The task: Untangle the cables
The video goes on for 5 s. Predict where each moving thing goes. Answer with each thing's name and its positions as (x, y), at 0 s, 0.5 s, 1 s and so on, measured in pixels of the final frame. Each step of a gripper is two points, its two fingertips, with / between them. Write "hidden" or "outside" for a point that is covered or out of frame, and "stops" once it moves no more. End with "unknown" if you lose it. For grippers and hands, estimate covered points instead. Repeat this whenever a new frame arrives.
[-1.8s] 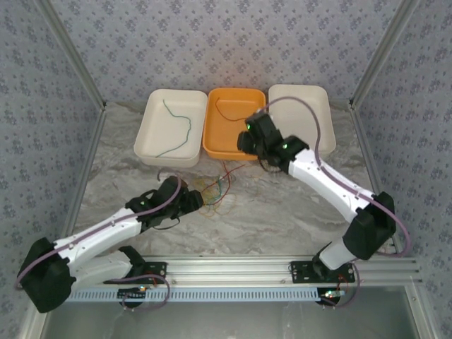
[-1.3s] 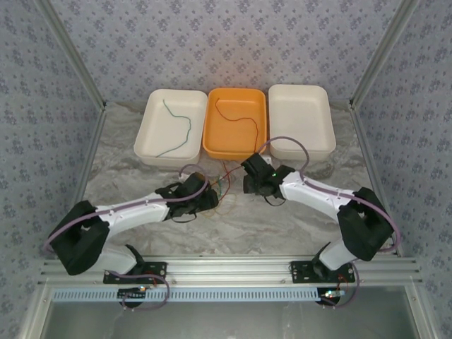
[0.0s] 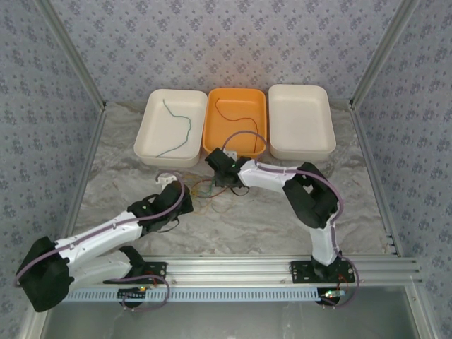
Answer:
green cable: (209, 190) (206, 194) (212, 188) (256, 169) (266, 169) (276, 169) (267, 172) (258, 174) (253, 174) (249, 173) (246, 172)
red cable: (210, 188) (208, 189) (210, 185) (219, 168) (220, 180) (222, 193) stops
yellow cable: (206, 196) (205, 196) (202, 194) (215, 196) (215, 192) (215, 188) (216, 189) (216, 189) (217, 190) (219, 191) (220, 192)
yellow cable: (200, 191) (197, 191) (193, 188) (206, 173) (204, 178) (202, 183) (204, 185) (206, 186) (206, 188) stops
robot's left gripper: (186, 198)/(186, 198) (184, 201)/(184, 201) (180, 199)/(180, 198) (176, 178)/(176, 178) (179, 181)/(180, 181) (178, 187)/(180, 185) (183, 176)/(198, 172) (221, 182)/(237, 185) (224, 174)/(237, 174) (230, 169)/(241, 168) (234, 164)/(243, 163)
robot's right gripper: (222, 179)/(232, 178) (209, 185)/(218, 186) (216, 186)/(216, 186) (253, 158)/(253, 158) (271, 155)/(271, 155) (270, 162)/(270, 162) (261, 167)/(261, 167) (255, 168)/(255, 168) (252, 174)/(253, 174) (248, 168)/(248, 168) (246, 170)/(246, 169)

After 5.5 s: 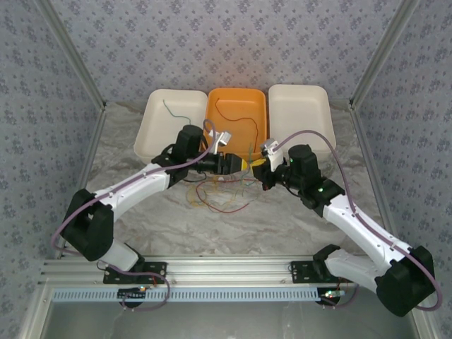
green cable: (246, 169) (247, 171) (247, 171) (248, 172) (249, 169) (247, 172) (247, 170) (235, 170) (234, 172) (234, 176) (232, 176)
robot's left gripper: (240, 167)/(247, 166) (246, 173)/(250, 172) (244, 174)/(250, 173) (247, 174)/(248, 174) (234, 169)/(240, 167) (243, 180)/(249, 180) (244, 176)/(244, 176) (229, 168)/(229, 168) (224, 167)/(224, 167) (219, 173)/(219, 170) (189, 169)/(192, 158)
robot's right gripper: (251, 166)/(251, 165) (250, 166)/(251, 166) (251, 166)/(251, 166) (253, 165)/(253, 165) (255, 162)/(256, 162) (251, 164)/(251, 163) (252, 164)/(252, 164) (252, 170)/(253, 170) (256, 176)/(256, 176) (256, 173)/(256, 173) (259, 151)/(260, 151)

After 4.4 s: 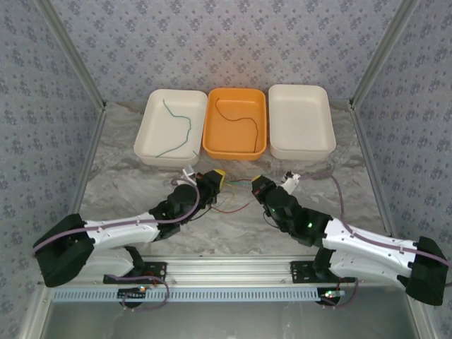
green cable: (234, 177) (232, 176) (230, 175) (225, 165) (221, 155) (216, 147) (213, 145) (214, 144) (201, 139) (173, 122) (174, 126)
robot's left gripper: (222, 172)/(222, 172) (188, 173)/(188, 160) (209, 185)/(220, 181) (212, 182)/(231, 180) (179, 173)/(196, 166) (200, 166)/(208, 157) (213, 161)/(215, 157) (209, 158)/(211, 154) (210, 155)/(210, 155) (166, 121)/(167, 121) (174, 133)/(174, 133)
robot's right gripper: (257, 178)/(257, 178) (258, 154)/(258, 154) (266, 156)/(266, 156) (291, 153)/(291, 153) (301, 144)/(301, 144) (242, 138)/(242, 138) (234, 140)/(235, 140) (236, 150)/(236, 150) (235, 153)/(235, 153) (253, 156)/(269, 158) (256, 163)/(273, 164)

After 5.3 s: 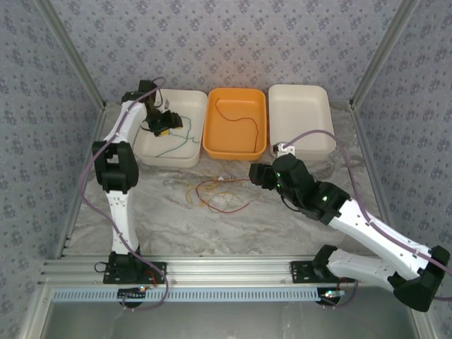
yellow cable: (222, 194) (222, 194) (221, 194) (220, 194) (218, 192) (214, 172) (218, 150) (227, 148) (230, 144) (232, 146) (260, 122)
robot's left gripper: (169, 133)/(180, 128) (170, 130)/(184, 125) (184, 200)/(198, 195) (191, 202)/(206, 197) (197, 194)/(198, 194) (197, 156)/(197, 156) (208, 136)/(209, 136) (219, 141)/(219, 141) (222, 135)/(222, 135) (225, 134)/(226, 134) (189, 147)/(205, 143)
robot's right gripper: (254, 167)/(271, 167) (246, 181)/(262, 181) (221, 199)/(235, 197) (218, 198)/(229, 196) (231, 198)/(241, 197) (241, 175)/(254, 177) (229, 170)/(246, 162) (222, 151)/(239, 143) (214, 160)/(232, 146) (218, 146)/(218, 145) (262, 98)/(262, 98)

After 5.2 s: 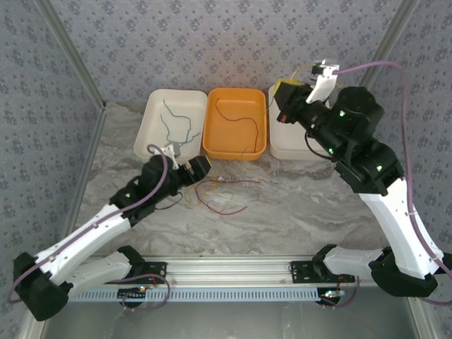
yellow cable: (278, 105) (285, 98) (286, 97) (283, 103) (276, 117) (294, 106) (304, 102) (305, 106) (305, 111) (302, 121) (302, 120)
yellow cable: (204, 191) (207, 191) (213, 192) (215, 190) (219, 185) stops
robot's left gripper: (193, 169)/(208, 161) (209, 182)/(227, 182) (211, 177)/(231, 184) (212, 161)/(212, 161) (190, 144)/(191, 144) (211, 184)/(211, 184) (229, 204)/(230, 204) (287, 142)/(288, 142) (289, 128)/(289, 128) (284, 138)/(294, 138) (295, 120)/(308, 120)
robot's right gripper: (278, 82)/(279, 82) (296, 70)/(296, 70) (297, 68)/(298, 68) (305, 68)/(306, 68) (306, 76)/(306, 76) (325, 59)/(325, 59) (365, 38)/(365, 38) (336, 37)/(336, 37) (323, 46)/(323, 46) (310, 73)/(310, 74) (304, 70)/(312, 75)

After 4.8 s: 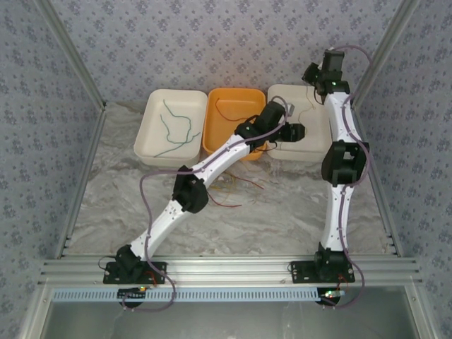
red cable: (225, 186) (225, 186) (225, 186) (225, 186) (225, 186) (225, 186) (227, 186) (203, 190) (198, 192) stops
yellow cable: (219, 185) (219, 185) (219, 185) (219, 185) (219, 185) (221, 184) (232, 180) (272, 145) (287, 134) (333, 113) (366, 98)
robot's left gripper: (291, 132)/(302, 132) (283, 111)/(298, 111) (205, 163)/(216, 159) (199, 190)/(209, 187) (197, 194)/(207, 191) (203, 197)/(214, 193) (210, 185)/(215, 184) (188, 186)/(188, 185) (172, 181)/(172, 181) (146, 183)/(146, 183) (134, 186)/(135, 186)
robot's right gripper: (310, 71)/(311, 72) (291, 81)/(303, 86) (282, 106)/(294, 109) (252, 186)/(266, 186) (250, 191)/(263, 190) (253, 190)/(256, 190) (264, 161)/(264, 161) (312, 115)/(312, 115) (317, 107)/(317, 107) (358, 86)/(359, 87) (375, 84)/(375, 85)

